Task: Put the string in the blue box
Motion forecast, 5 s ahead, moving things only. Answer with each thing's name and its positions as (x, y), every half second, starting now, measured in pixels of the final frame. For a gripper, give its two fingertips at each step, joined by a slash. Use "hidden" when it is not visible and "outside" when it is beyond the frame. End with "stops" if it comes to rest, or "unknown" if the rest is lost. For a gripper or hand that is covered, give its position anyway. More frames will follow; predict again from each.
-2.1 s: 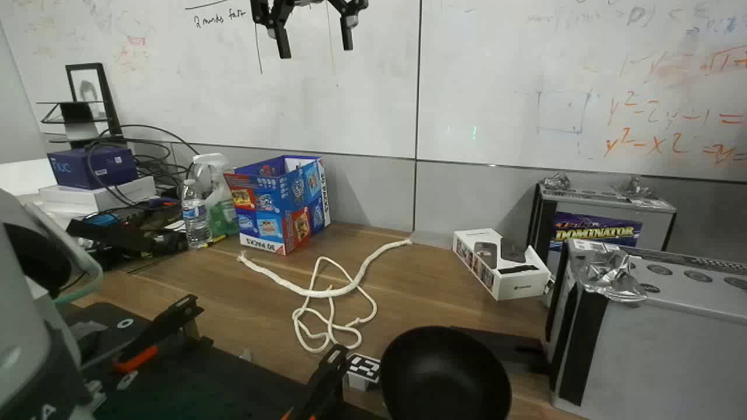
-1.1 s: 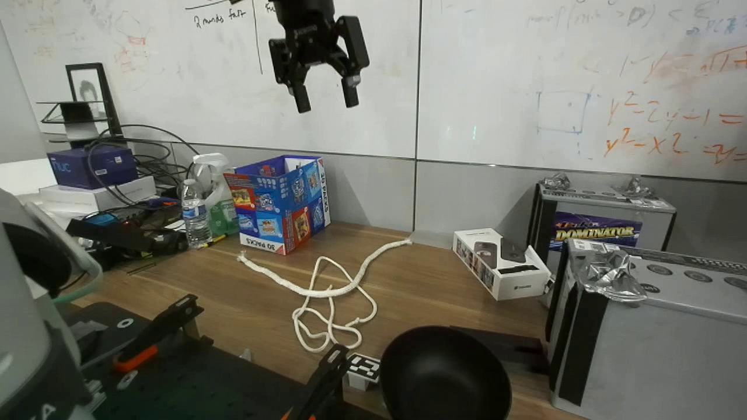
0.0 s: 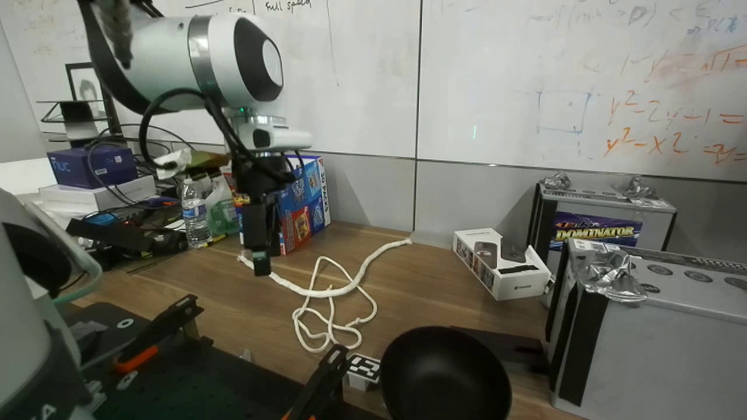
thin white string: (333, 312) (333, 312) (333, 312) (333, 312) (333, 312) (333, 312) (334, 312) (337, 309) (335, 301) (316, 267) (296, 233)
gripper: (266, 273)/(275, 256) (272, 307)/(285, 282) (301, 332)/(315, 305) (313, 334)/(328, 305) (325, 329)/(341, 300) (324, 334)/(340, 305) (325, 334)/(339, 309) (329, 326)/(334, 318) (329, 320)/(330, 318) (314, 260)/(315, 258) (283, 190)/(284, 189)

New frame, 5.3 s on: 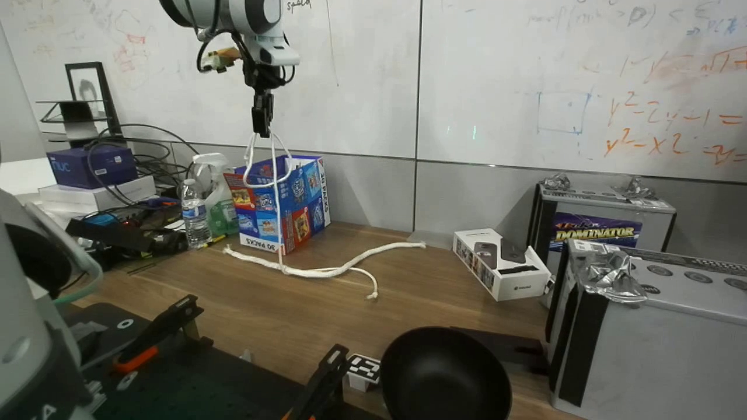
thin white string: (284, 210) (284, 211) (284, 213) (284, 216) (284, 222) stops
gripper: (265, 139)/(265, 138) (254, 86)/(254, 86) (254, 112)/(254, 111) (270, 150)/(270, 149) (278, 156)/(278, 155) (284, 144)/(279, 142) (304, 122)/(287, 123) (323, 109)/(294, 113) (321, 167)/(286, 167) (290, 224)/(250, 225) (311, 244)/(273, 243)

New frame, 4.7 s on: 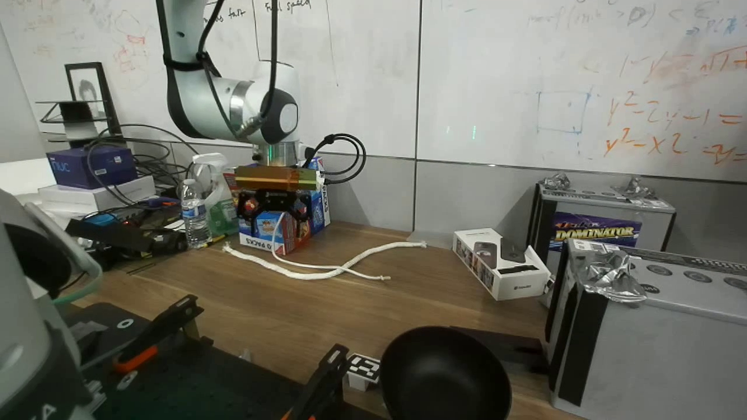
gripper: (295, 235)/(254, 235) (315, 249)/(280, 247) (324, 269)/(297, 264) (333, 281)/(315, 273) (339, 282)/(326, 271) (336, 286)/(326, 274) (334, 287)/(325, 272) (331, 284)/(323, 268) (327, 283)/(318, 266) stops

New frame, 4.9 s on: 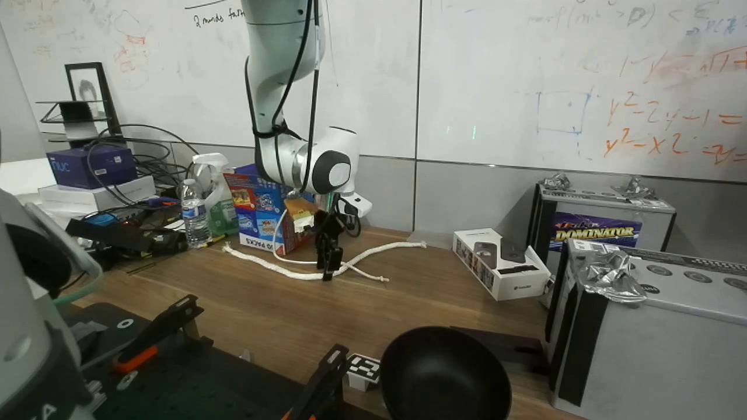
thin white string: (285, 225) (285, 225) (289, 221) (294, 217) stops
thick white rope: (323, 268) (322, 266) (314, 238) (304, 207) (294, 177) (278, 150) (262, 123) (249, 100) (253, 95) stops
gripper: (327, 280)/(321, 269) (325, 275)/(323, 272) (308, 259)/(307, 256) (296, 197)/(294, 195) (287, 131)/(285, 129) (253, 99)/(251, 97) (231, 71)/(229, 69) (240, 60)/(238, 59) (251, 50)/(249, 49) (244, 51)/(241, 50) (243, 45)/(240, 44)

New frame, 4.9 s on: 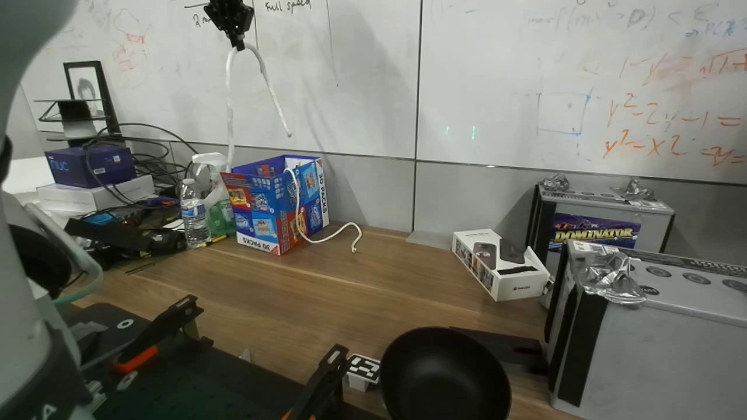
thick white rope: (250, 93) (257, 89) (264, 107) (271, 125) (279, 145) hidden hidden hidden hidden hidden hidden
gripper: (242, 49)/(239, 49) (246, 39)/(243, 39) (251, 58)/(248, 58) (261, 76)/(257, 76) (273, 96)/(270, 96) (272, 116)/(268, 116) (274, 131)/(256, 131) (295, 133)/(264, 135) (314, 141)/(291, 142) (315, 157)/(302, 156) (303, 178)/(304, 176)

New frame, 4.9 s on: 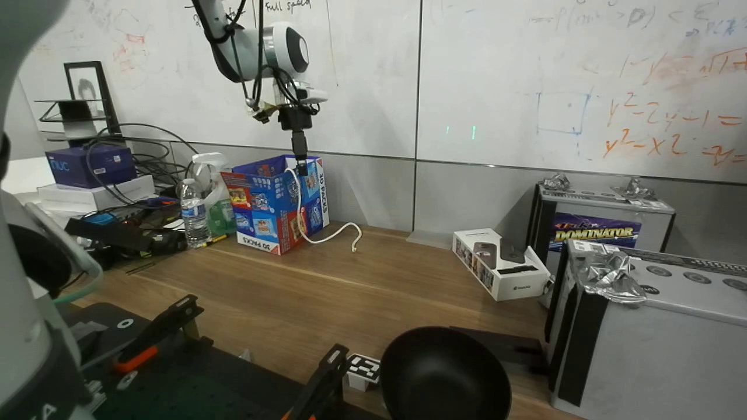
gripper: (305, 176)/(304, 174) (281, 179)/(294, 176) (270, 176)/(288, 170) (269, 184)/(289, 177) (269, 182)/(288, 173) (270, 183)/(289, 172) (274, 180)/(292, 166) (276, 179)/(293, 165) (276, 181)/(293, 167) (283, 184)/(291, 176) (285, 178)/(286, 177)

